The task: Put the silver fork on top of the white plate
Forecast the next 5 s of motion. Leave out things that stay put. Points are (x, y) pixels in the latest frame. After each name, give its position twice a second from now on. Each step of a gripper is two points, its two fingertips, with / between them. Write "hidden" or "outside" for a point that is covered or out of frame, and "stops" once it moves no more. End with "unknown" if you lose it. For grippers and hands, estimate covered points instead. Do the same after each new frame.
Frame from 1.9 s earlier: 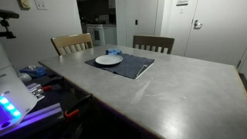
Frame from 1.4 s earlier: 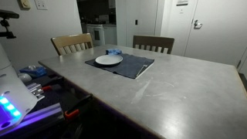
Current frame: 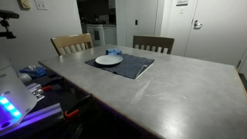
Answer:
gripper: outside outside (130, 9)/(113, 9) (138, 22)/(123, 19) (138, 22)/(123, 20) (135, 35)/(121, 32) (135, 54)/(123, 50) (135, 57)/(123, 53) (136, 58)/(125, 55) (138, 59)/(128, 55) (140, 64)/(130, 60)

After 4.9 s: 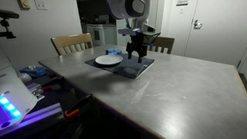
gripper: (140, 63)/(130, 60) (139, 65)/(130, 61) (145, 65)/(135, 62) (149, 65)/(137, 63) (150, 68)/(138, 67) (150, 70)/(137, 69) (148, 69)/(136, 68) (147, 69)/(139, 68) (146, 68)/(141, 68) stops

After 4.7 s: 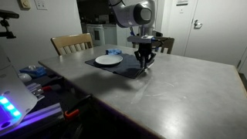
silver fork: (141, 71) (141, 71) (141, 71) (141, 70) (140, 70) (141, 70) (142, 69) (139, 64) (137, 59) (133, 58) (129, 58)
gripper: (145, 68)/(142, 68) (146, 69)/(141, 68) (145, 69)/(141, 68) (145, 70)/(139, 69) (142, 69)/(141, 69) (143, 70)/(142, 69) (145, 70)/(144, 70) (143, 66)/(141, 66) (138, 61)/(137, 61) (135, 60)/(134, 60) (131, 59)/(129, 59)

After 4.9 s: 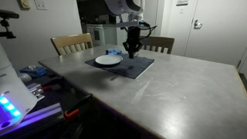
silver fork: (130, 58) (126, 58) (124, 61) (122, 63) (121, 62) (119, 61) (118, 60) (116, 58) (115, 58) (115, 58) (112, 59)
gripper: (132, 59)/(131, 59) (128, 59)/(126, 58) (126, 63)/(125, 63) (124, 64)/(122, 64) (124, 64)/(122, 64) (121, 61)/(119, 61) (119, 60)/(118, 60) (116, 59)/(115, 59) (115, 59)/(114, 59) (115, 59)/(114, 59) (113, 60)/(111, 60)

